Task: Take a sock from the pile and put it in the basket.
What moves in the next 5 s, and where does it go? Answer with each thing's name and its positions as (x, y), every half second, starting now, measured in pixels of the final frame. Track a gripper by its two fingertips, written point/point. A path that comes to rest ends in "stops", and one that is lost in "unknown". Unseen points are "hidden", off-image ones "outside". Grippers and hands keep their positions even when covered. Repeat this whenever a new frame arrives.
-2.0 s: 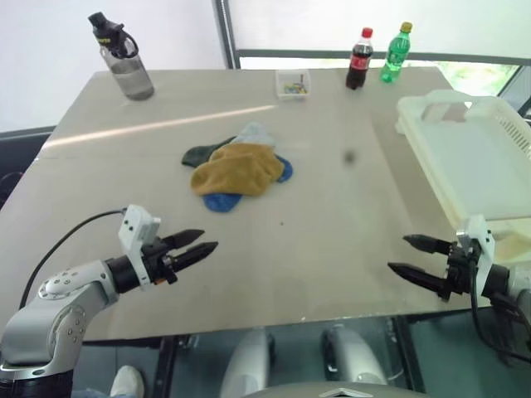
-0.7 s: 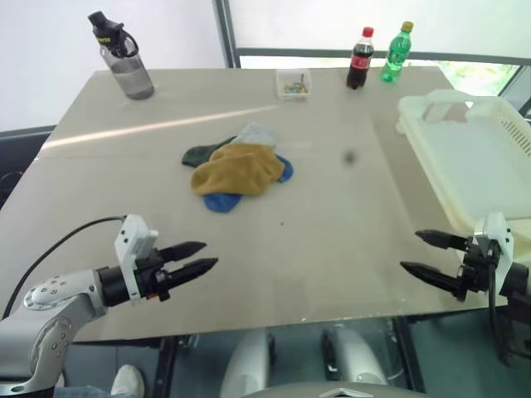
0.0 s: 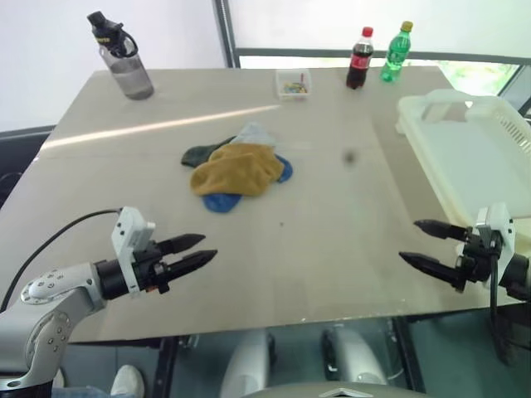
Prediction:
mustard yellow sock: (230, 177) (230, 177) (222, 178) (222, 178) (222, 178) (218, 179) (215, 181) (278, 213) (331, 228) (338, 227) (339, 227)
left gripper: (206, 236)/(217, 250) (187, 213)/(200, 228) (149, 206)/(166, 219) (139, 212)/(158, 226) (139, 211)/(159, 225) (141, 211)/(160, 225) (143, 212)/(163, 226) (157, 214)/(175, 228) (168, 211)/(184, 225) (191, 195)/(206, 209) (216, 180)/(232, 194)
right gripper: (413, 222)/(398, 253) (336, 189)/(317, 211) (265, 160)/(244, 182) (253, 171)/(241, 187) (256, 168)/(246, 177) (255, 173)/(245, 184) (252, 178)/(249, 182) (317, 219)/(315, 222) (370, 227)/(368, 230) (372, 204)/(365, 217) (369, 183)/(356, 208)

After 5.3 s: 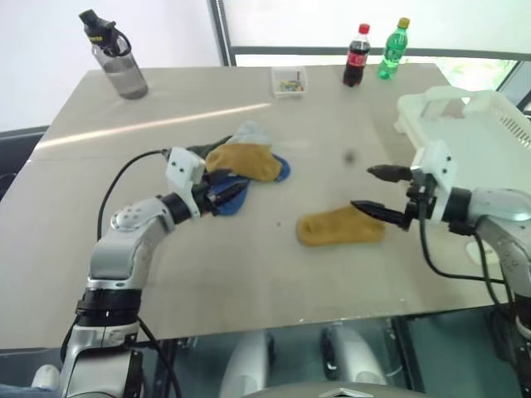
mustard yellow sock: (240, 162) (240, 162) (238, 161) (236, 161) (258, 171) (285, 184) (318, 194) (333, 189) (332, 187) (330, 187) (331, 196)
left gripper: (231, 171)/(247, 184) (205, 176)/(221, 190) (183, 186)/(200, 200) (170, 198)/(188, 212) (177, 201)/(194, 215) (188, 202)/(203, 217) (200, 201)/(215, 217) (244, 192)/(260, 202) (283, 191)/(304, 198) (298, 192)/(308, 195) (300, 200)/(302, 202)
right gripper: (367, 170)/(350, 202) (304, 163)/(290, 184) (275, 161)/(265, 175) (270, 165)/(265, 176) (291, 172)/(288, 179) (319, 181)/(317, 186) (353, 191)/(351, 193) (369, 188)/(367, 190) (367, 188)/(365, 190) stops

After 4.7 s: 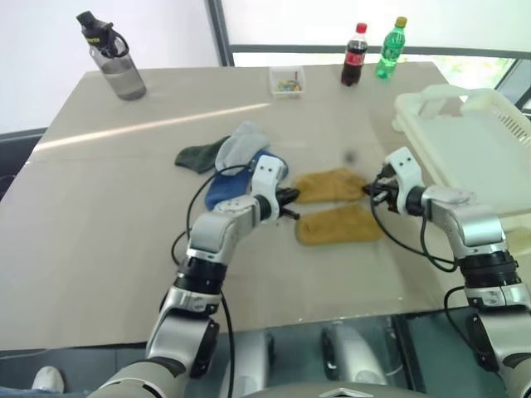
mustard yellow sock: (339, 227) (339, 227) (339, 227) (339, 227) (339, 227) (339, 227) (339, 227) (339, 227) (341, 228) (349, 227) (354, 227)
mustard yellow sock: (329, 187) (332, 201) (338, 211) (343, 217) (343, 222) (340, 226) (340, 226) (340, 226) (342, 226) (349, 225) (354, 225)
left gripper: (299, 192)/(300, 194) (301, 206)/(303, 208) (305, 214)/(306, 216) (306, 219)/(309, 222) (303, 222)/(313, 228) (297, 221)/(320, 234) (294, 214)/(322, 228) (288, 213)/(315, 219) (326, 224)/(334, 227) (342, 209)/(345, 208) (351, 208)/(353, 207)
right gripper: (363, 187)/(362, 190) (364, 191)/(363, 192) (375, 206)/(373, 207) (385, 214)/(381, 218) (396, 215)/(383, 224) (394, 207)/(375, 219) (366, 213)/(349, 224) (361, 214)/(344, 225) (361, 213)/(343, 224) (360, 213)/(345, 227) (364, 211)/(351, 226)

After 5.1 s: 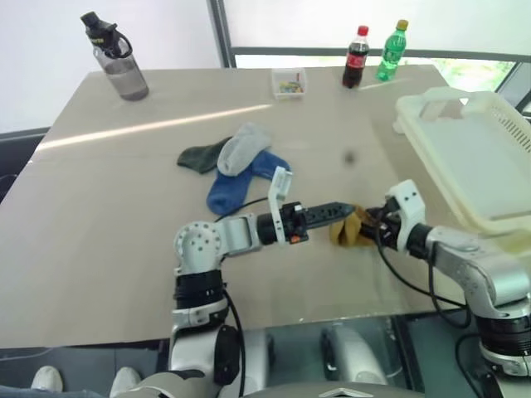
mustard yellow sock: (355, 227) (357, 228) (362, 230) (362, 230) (363, 231) (363, 230) (358, 223) (358, 222) (356, 221) (419, 185) (482, 148)
mustard yellow sock: (355, 226) (357, 226) (362, 227) (362, 228) (363, 228) (363, 227) (358, 221) (358, 220) (356, 220) (419, 183) (482, 146)
left gripper: (353, 209)/(355, 208) (356, 206)/(358, 204) (363, 205)/(365, 203) (369, 204)/(371, 203) (374, 202)/(377, 202) (375, 199)/(381, 202) (357, 186)/(377, 202) (318, 188)/(333, 216) (284, 181)/(294, 216) (280, 153)/(293, 192) (277, 125)/(293, 167)
right gripper: (365, 211)/(353, 226) (390, 202)/(372, 213) (408, 201)/(388, 212) (399, 209)/(378, 219) (389, 216)/(368, 226) (381, 221)/(359, 230) (377, 215)/(351, 221) (370, 218)/(353, 221) (360, 221)/(355, 221) (423, 185)/(419, 184) (485, 148)/(483, 148)

